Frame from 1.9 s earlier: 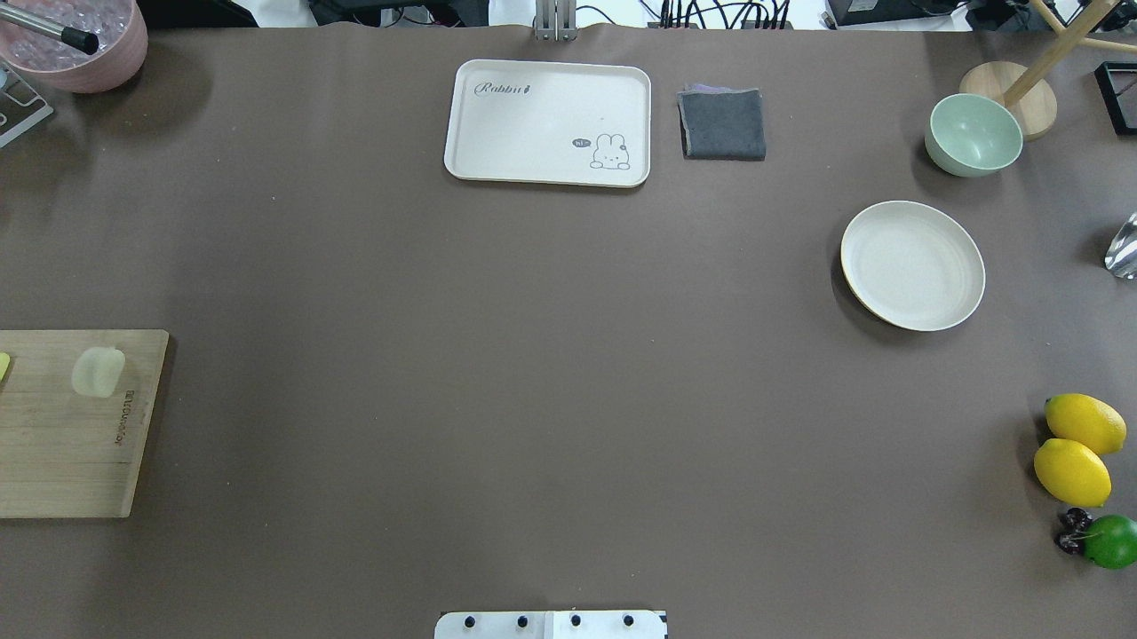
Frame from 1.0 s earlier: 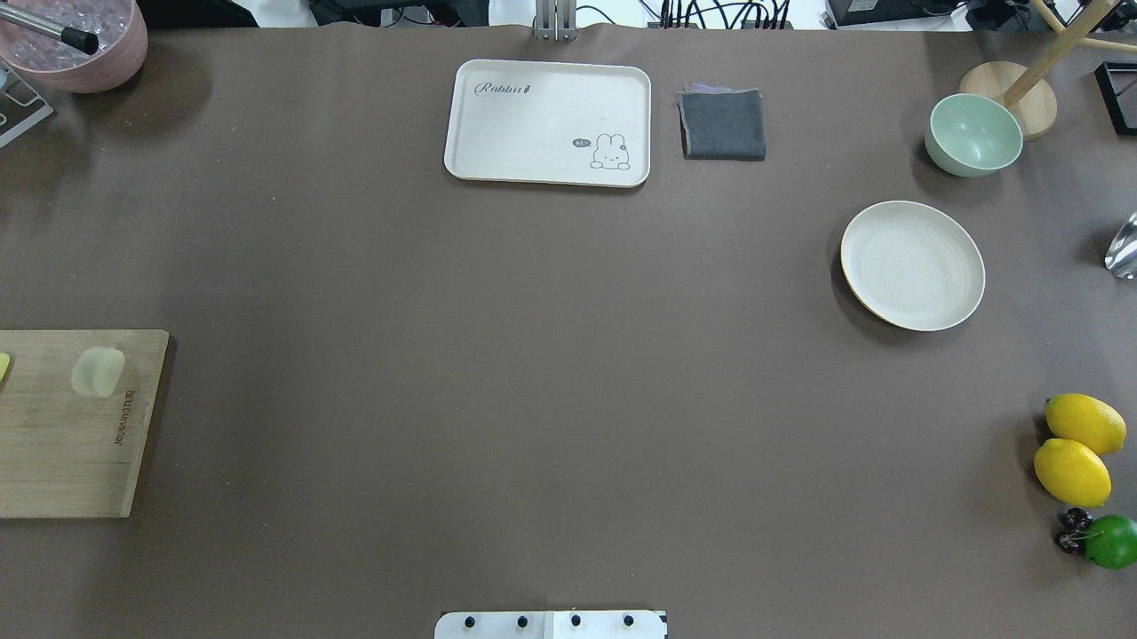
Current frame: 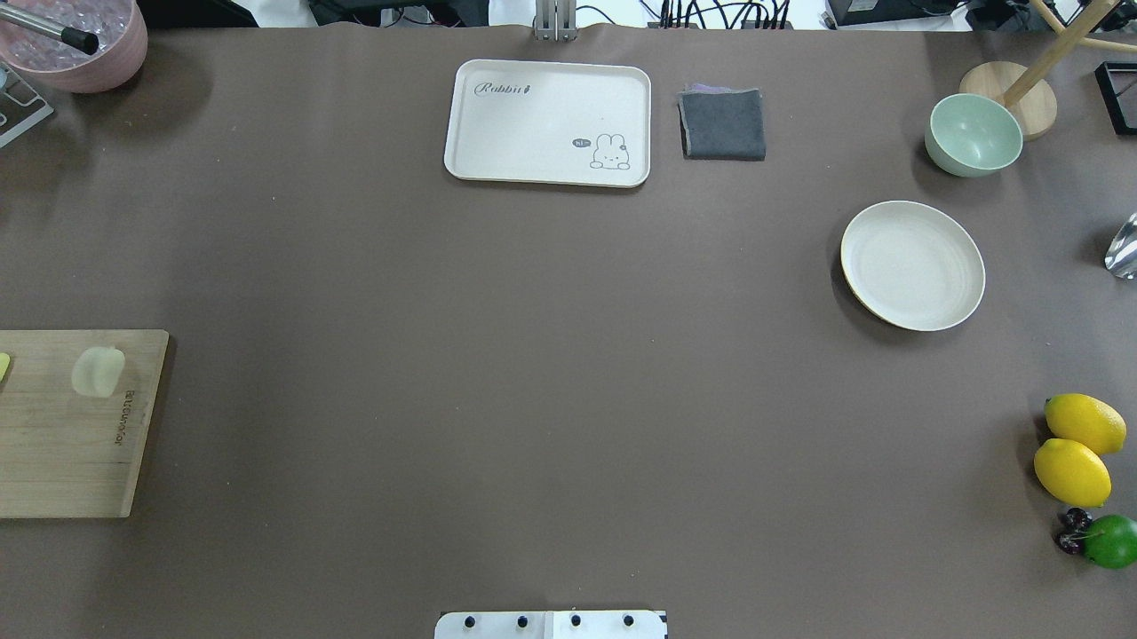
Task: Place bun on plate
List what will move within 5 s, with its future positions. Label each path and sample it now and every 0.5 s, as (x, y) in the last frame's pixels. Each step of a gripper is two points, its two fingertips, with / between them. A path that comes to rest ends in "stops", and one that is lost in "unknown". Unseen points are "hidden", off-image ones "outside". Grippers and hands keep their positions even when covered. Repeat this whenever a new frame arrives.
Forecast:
robot's right gripper: outside outside outside outside outside (1091, 246)/outside (1011, 257)/(1072, 253) (963, 271)/(1022, 270) (958, 280)/(1014, 280) (966, 285)/(985, 284) (965, 279)/(971, 279)

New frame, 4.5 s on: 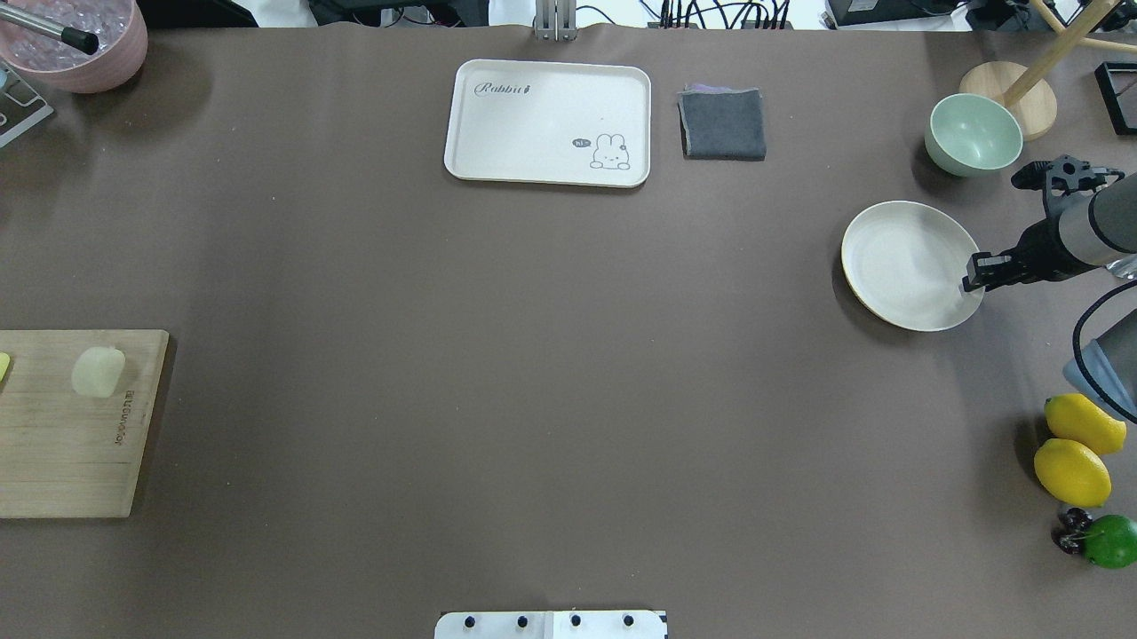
round cream plate: (913, 266) (902, 282) (829, 268) (692, 289) (593, 319) (557, 336) (544, 346) stops
robot's left gripper: outside outside outside outside outside outside (3, 251)/(57, 246) (39, 295)/(96, 296) (77, 327)/(136, 336) (70, 346)/(129, 357) (65, 356)/(119, 368)
robot's right gripper: (967, 285)/(984, 284) (964, 278)/(970, 278) (916, 252)/(920, 253) (766, 290)/(769, 291) (655, 325)/(658, 326) (629, 338)/(632, 339) (615, 349)/(619, 350) (598, 344)/(634, 350) (599, 316)/(659, 330) (607, 303)/(667, 317) (609, 303)/(668, 317)

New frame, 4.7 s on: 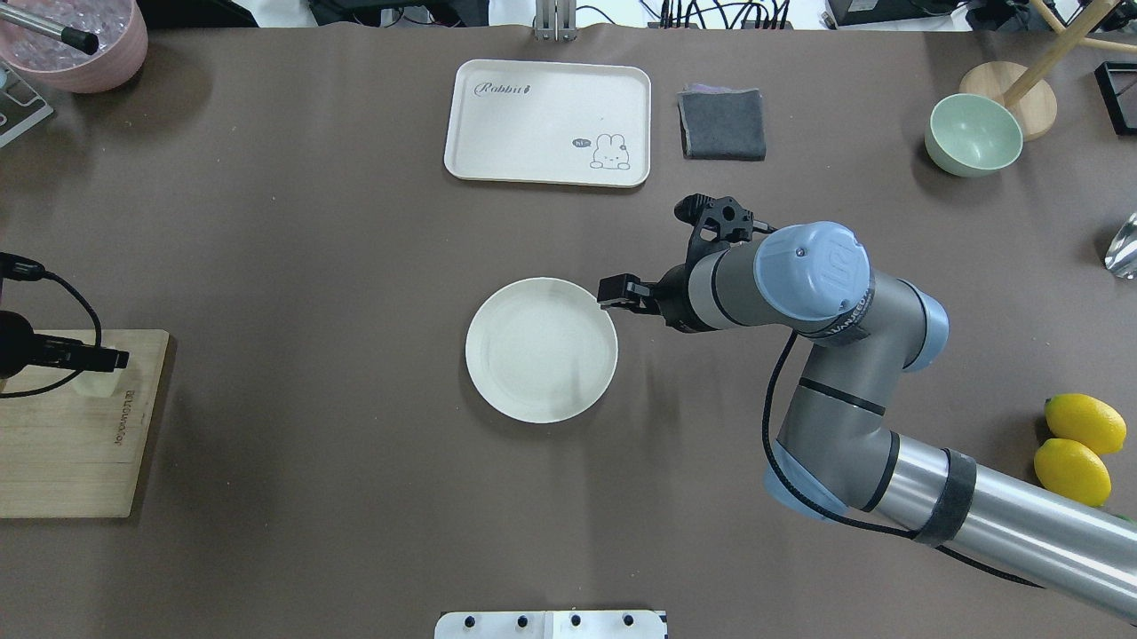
pale steamed bun: (99, 371) (99, 371) (99, 371) (100, 369) (102, 359) (129, 324) (227, 284) (402, 306) (499, 353) hidden hidden
robot's left gripper: (65, 348)/(124, 361) (66, 359)/(117, 371) (67, 369)/(111, 379) (81, 372)/(105, 378) (95, 368)/(99, 369) (120, 329)/(124, 330) (225, 275)/(231, 276) (405, 306)/(411, 305) (518, 358)/(525, 357) (534, 371)/(558, 369) (531, 379)/(564, 376)
robot's right gripper: (607, 302)/(667, 317) (610, 303)/(669, 318) (612, 304)/(671, 318) (612, 303)/(671, 318) (627, 280)/(687, 298) (704, 227)/(763, 254) (752, 213)/(811, 242) (873, 221)/(931, 241) (967, 252)/(1025, 262) stops

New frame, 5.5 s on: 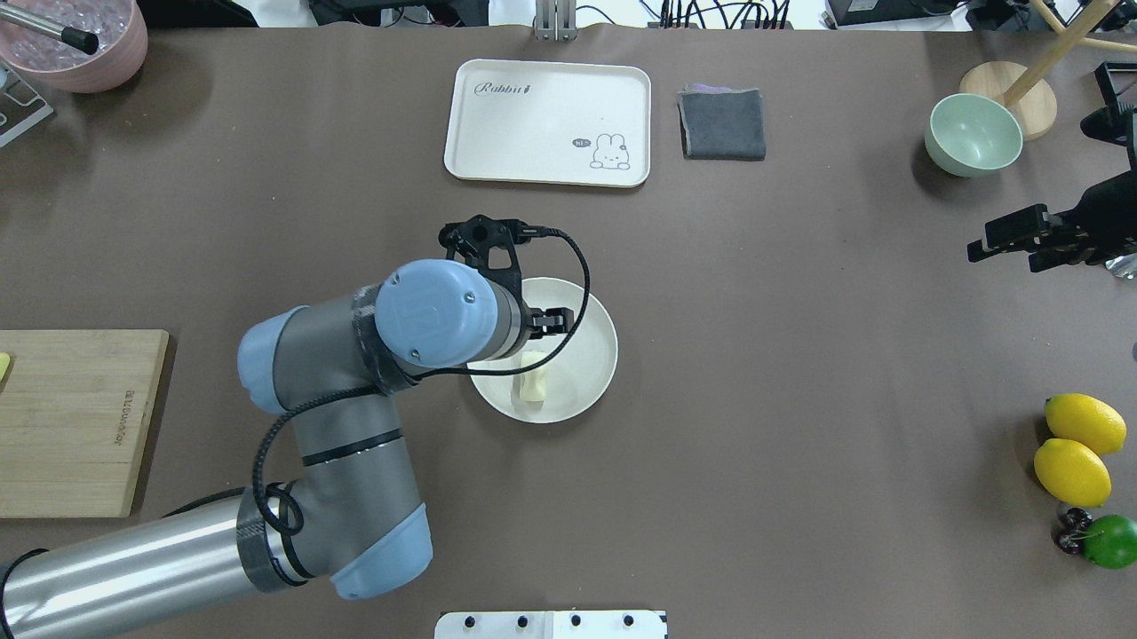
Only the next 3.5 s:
robot's left gripper: (481, 322)/(546, 320) (347, 218)/(417, 215) (262, 171)/(334, 163) (100, 160)/(176, 160) outside outside outside outside
robot's right gripper: (971, 255)/(1029, 264) (984, 259)/(1043, 267) outside outside stops

